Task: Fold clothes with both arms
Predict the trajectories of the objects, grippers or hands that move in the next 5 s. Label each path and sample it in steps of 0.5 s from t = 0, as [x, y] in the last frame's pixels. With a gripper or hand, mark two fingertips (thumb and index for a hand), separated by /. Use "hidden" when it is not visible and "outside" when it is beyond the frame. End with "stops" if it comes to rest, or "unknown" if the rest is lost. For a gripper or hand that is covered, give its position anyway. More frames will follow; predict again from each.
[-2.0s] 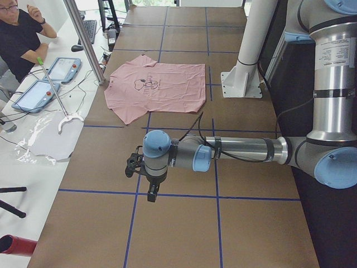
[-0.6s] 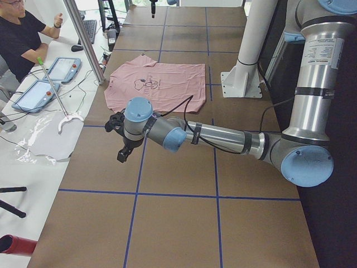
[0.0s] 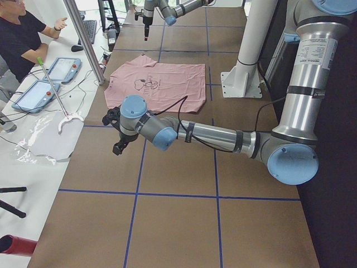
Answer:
hand on the left: [45, 44]/[48, 45] [50, 40]/[55, 42] [56, 36]/[63, 39] [60, 38]/[66, 42] [62, 42]/[67, 46] stops
hand on the right: [61, 21]/[67, 18] [62, 29]/[68, 30] [63, 38]/[68, 42] [63, 40]/[68, 44] [62, 40]/[68, 42] stops
robot's left gripper: [120, 152]/[133, 139] [120, 152]/[133, 138] [120, 151]/[133, 137] [120, 151]/[133, 137] [120, 151]/[133, 137] [120, 151]/[133, 137] [120, 151]/[133, 137] [120, 152]/[133, 138] [120, 151]/[133, 138] [119, 149]/[132, 136] [119, 140]/[131, 127]
robot's right gripper: [146, 41]/[146, 36] [142, 52]/[142, 46] [142, 57]/[143, 51] [143, 58]/[143, 52] [143, 58]/[143, 54] [142, 56]/[142, 56] [140, 56]/[140, 55] [138, 62]/[138, 62] [136, 68]/[136, 68] [137, 70]/[137, 65] [139, 59]/[141, 54]

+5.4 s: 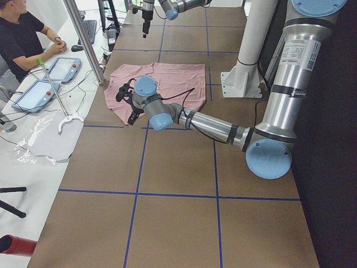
robot's left gripper: [132, 122]/[141, 108] [127, 114]/[133, 101] [122, 117]/[126, 107] [123, 125]/[126, 115] [123, 127]/[127, 117] [125, 126]/[128, 119] [126, 124]/[127, 121] [127, 117]/[128, 117] [130, 92]/[130, 92] [129, 85]/[129, 85] [131, 85]/[131, 82]
robot's right gripper: [145, 39]/[147, 36] [152, 31]/[154, 28] [156, 33]/[156, 29] [157, 36]/[157, 32] [157, 37]/[157, 33] [157, 38]/[157, 34] [157, 38]/[157, 34] stops

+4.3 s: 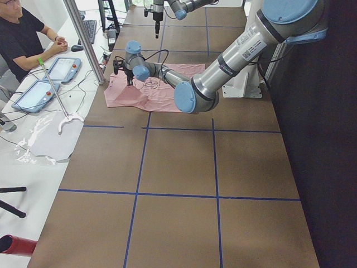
hand on the left: [62, 41]/[68, 45] [58, 40]/[64, 43] [55, 38]/[60, 41] [57, 38]/[62, 41] [61, 39]/[67, 43] stops
robot's left gripper: [129, 86]/[129, 86] [130, 85]/[130, 84] [133, 86]/[133, 77] [147, 90]/[148, 79] [165, 95]/[166, 83] stops
robot's right gripper: [157, 39]/[158, 35] [158, 40]/[158, 36] [159, 41]/[159, 37] [166, 41]/[167, 38] [187, 53]/[189, 49] [199, 62]/[201, 57] [203, 67]/[205, 61] [202, 67]/[203, 62] [202, 67]/[203, 62] [203, 68]/[204, 63] [203, 67]/[203, 67]

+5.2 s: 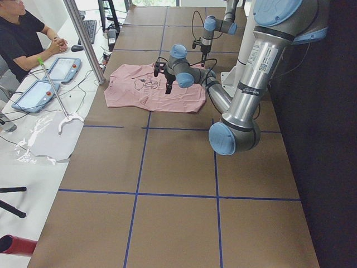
pink printed T-shirt: [156, 88] [156, 87] [156, 87] [156, 87] [156, 87] [156, 87] [156, 87] [156, 88] [166, 87] [175, 86] [176, 87]
hand on the left: [61, 40]/[67, 44] [60, 40]/[66, 44] [59, 40]/[64, 44] [58, 40]/[63, 44] [23, 56]/[28, 61] outside outside outside outside [24, 19]/[35, 18] [26, 22]/[37, 23]
hand on the right: [60, 39]/[67, 42] [60, 40]/[66, 44] [61, 42]/[66, 46] [61, 43]/[65, 47] [54, 42]/[58, 47] [49, 44]/[53, 48] [45, 46]/[49, 51] [41, 49]/[45, 53] [39, 42]/[43, 46] [38, 34]/[41, 38] [38, 30]/[42, 34]
robot's left gripper: [167, 94]/[168, 82] [174, 96]/[172, 84] [198, 102]/[192, 92] [202, 109]/[196, 101] [203, 113]/[196, 106] [203, 113]/[197, 107] [200, 111]/[199, 109] [199, 104]/[198, 104] [205, 94]/[205, 94] [224, 84]/[224, 84] [218, 84]/[218, 83]
robot's right gripper: [203, 67]/[203, 67] [201, 66]/[201, 66] [200, 64]/[200, 64] [199, 64]/[199, 64] [199, 64]/[199, 64] [198, 63]/[198, 63] [197, 63]/[197, 63] [197, 62]/[197, 62] [201, 53]/[201, 53] [211, 41]/[211, 41] [201, 44]/[201, 44]

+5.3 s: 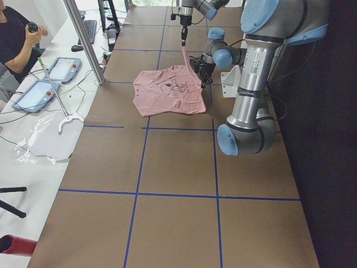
pink printed T-shirt: [170, 89] [166, 89] [163, 90] [160, 91] stops
hand on the left: [27, 26]/[39, 29] [36, 30]/[47, 33] [45, 33]/[55, 37] [52, 38]/[61, 42] [56, 42]/[62, 47] stops
hand on the right: [40, 30]/[43, 32] [37, 25]/[41, 28] [34, 21]/[38, 24] [30, 14]/[30, 14] [25, 7]/[21, 2] [21, 3]/[17, 1] [20, 1]/[15, 0] [21, 1]/[16, 0] [22, 2]/[18, 2] [27, 11]/[26, 13] [31, 20]/[33, 23]
robot's left gripper: [203, 87]/[203, 87] [177, 94]/[177, 93] [154, 108]/[154, 108] [146, 112]/[146, 112] [144, 109]/[144, 109] [145, 109]/[145, 108] [145, 109]/[144, 107] [148, 106]/[146, 97] [154, 92]/[152, 81] [157, 87]/[155, 76] [159, 87]/[156, 76]
robot's right gripper: [185, 46]/[185, 46] [158, 52]/[158, 52] [146, 58]/[146, 58] [140, 58]/[140, 58] [140, 61]/[140, 61] [146, 65]/[146, 64] [145, 64]/[146, 64] [144, 63]/[147, 61] [158, 62]/[161, 58] [170, 66]/[173, 61] [172, 68]/[175, 63]

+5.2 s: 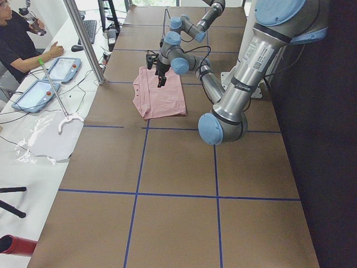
pink printed T-shirt: [160, 92] [160, 92] [160, 92] [162, 89] [169, 83] [181, 77] [191, 72] stops
hand on the left: [57, 42]/[63, 47] [57, 42]/[63, 47] [57, 42]/[63, 47] [57, 42]/[63, 47] [57, 42]/[63, 47] [57, 42]/[63, 47] [57, 42]/[63, 47] [57, 42]/[63, 47] [53, 38]/[60, 42] [49, 34]/[56, 38] [46, 31]/[54, 35]
hand on the right: [33, 23]/[36, 27] [33, 23]/[36, 25] [33, 22]/[36, 24] [32, 18]/[35, 20] [30, 13]/[31, 13] [28, 10]/[27, 8] [25, 6]/[23, 2] [21, 1]/[16, 0] [23, 6]/[20, 6] [26, 10]/[24, 12] [28, 13]/[27, 16]
robot's left gripper: [159, 87]/[157, 76] [159, 87]/[157, 75] [159, 85]/[157, 74] [159, 85]/[157, 73] [159, 84]/[157, 72] [160, 83]/[158, 71] [168, 82]/[166, 71] [191, 87]/[187, 77] [202, 93]/[196, 85] [203, 96]/[197, 88] [203, 96]/[198, 89]
robot's right gripper: [173, 68]/[175, 63] [175, 69]/[177, 64] [176, 68]/[177, 67] [177, 65]/[177, 65] [191, 54]/[191, 54] [214, 50]/[214, 50] [218, 50]/[219, 47] [205, 47]/[206, 42] [196, 44]/[199, 40] stops

